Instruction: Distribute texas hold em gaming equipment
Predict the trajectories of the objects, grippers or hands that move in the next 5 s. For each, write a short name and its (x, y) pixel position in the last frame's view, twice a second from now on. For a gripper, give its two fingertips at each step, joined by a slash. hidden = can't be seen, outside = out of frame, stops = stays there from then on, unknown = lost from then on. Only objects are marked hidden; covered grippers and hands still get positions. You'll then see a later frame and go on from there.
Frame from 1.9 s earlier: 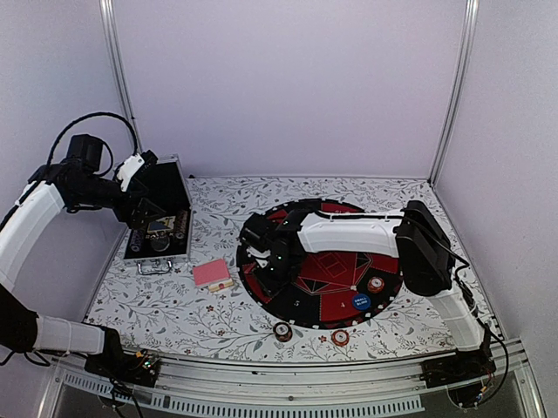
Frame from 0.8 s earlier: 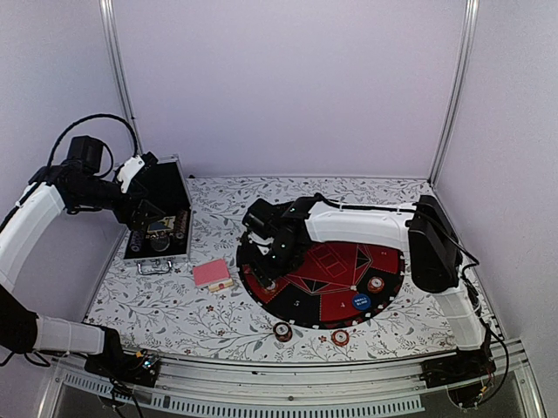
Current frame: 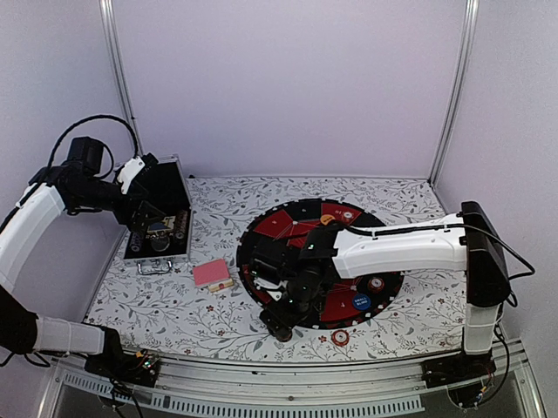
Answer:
robot's right gripper: (272, 333)/(295, 311) (272, 337)/(292, 317) (274, 335)/(289, 320) (274, 333)/(288, 319) (276, 331)/(287, 320) (275, 312)/(286, 302) (280, 285)/(291, 276) stops

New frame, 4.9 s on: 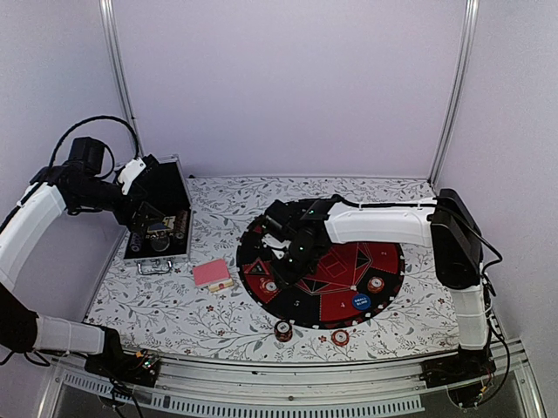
robot's right gripper: (280, 283)/(291, 275) (288, 291)/(299, 283) (285, 296)/(296, 288) (277, 298)/(295, 285) (275, 287)/(297, 270) (272, 333)/(294, 308) (274, 341)/(293, 320) (275, 336)/(289, 321) (274, 331)/(286, 317) stops

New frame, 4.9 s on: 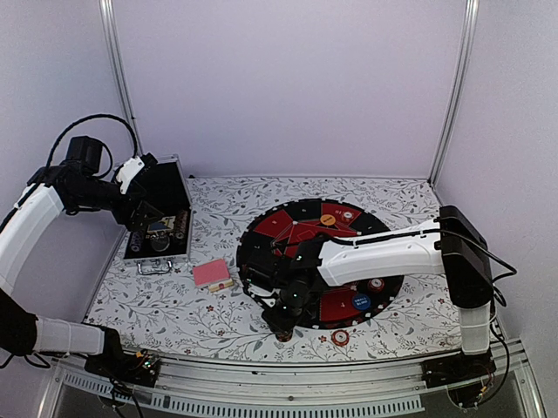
robot's right gripper: (275, 329)/(285, 318) (275, 325)/(285, 314) (304, 288)/(315, 280) (343, 270)/(355, 264) (345, 279)/(357, 273) (346, 281)/(357, 275) (346, 281)/(357, 275) (342, 276)/(360, 267) (277, 300)/(302, 278) (270, 336)/(293, 311) (273, 342)/(290, 322)

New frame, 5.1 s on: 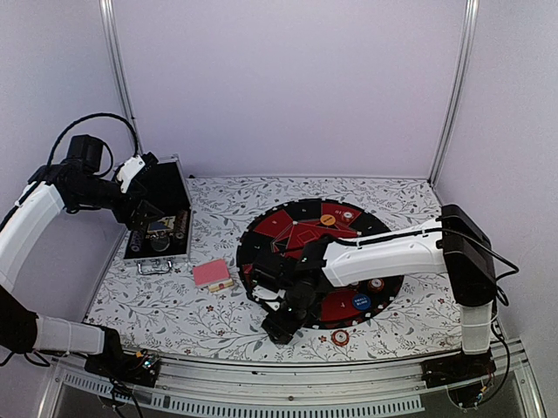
robot's left gripper: (146, 193)/(162, 216) (146, 193)/(162, 216) (146, 193)/(162, 216) (150, 200)/(166, 222) (172, 233)/(184, 256) (187, 254)/(196, 278) (194, 260)/(201, 287) (198, 265)/(203, 292) (201, 258)/(206, 284) (201, 263)/(205, 289) (202, 264)/(206, 290)
robot's right gripper: (273, 342)/(290, 323) (278, 336)/(288, 325) (277, 325)/(287, 313) (296, 241)/(309, 234) (308, 212)/(319, 208) (304, 220)/(315, 217) (305, 217)/(317, 214) (301, 209)/(320, 205) (290, 186)/(312, 181) (292, 196)/(314, 190) (293, 197)/(316, 191)

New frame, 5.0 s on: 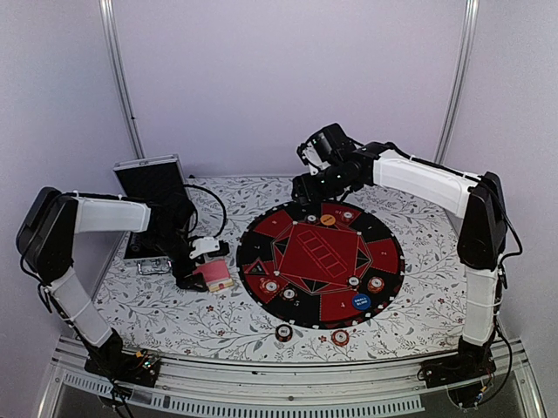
red-backed card deck: (210, 273) (210, 273) (211, 273) (212, 272) (214, 269) (217, 263) (227, 250) (233, 245) stops
robot's left gripper: (202, 264)/(205, 290) (202, 264)/(205, 291) (202, 266)/(204, 290) (202, 269)/(204, 287) (204, 267)/(206, 284) (205, 258)/(207, 277) (216, 245)/(217, 266) (222, 240)/(223, 261) (224, 239)/(224, 261) (224, 234)/(224, 261) (231, 232)/(230, 266)
robot's right gripper: (293, 197)/(316, 191) (293, 198)/(315, 192) (293, 201)/(315, 196) (291, 210)/(312, 205) (285, 218)/(306, 215) (270, 227)/(288, 232) (246, 233)/(262, 242) (240, 235)/(258, 247) (237, 234)/(248, 245) (238, 235)/(240, 239) (237, 240)/(240, 244)

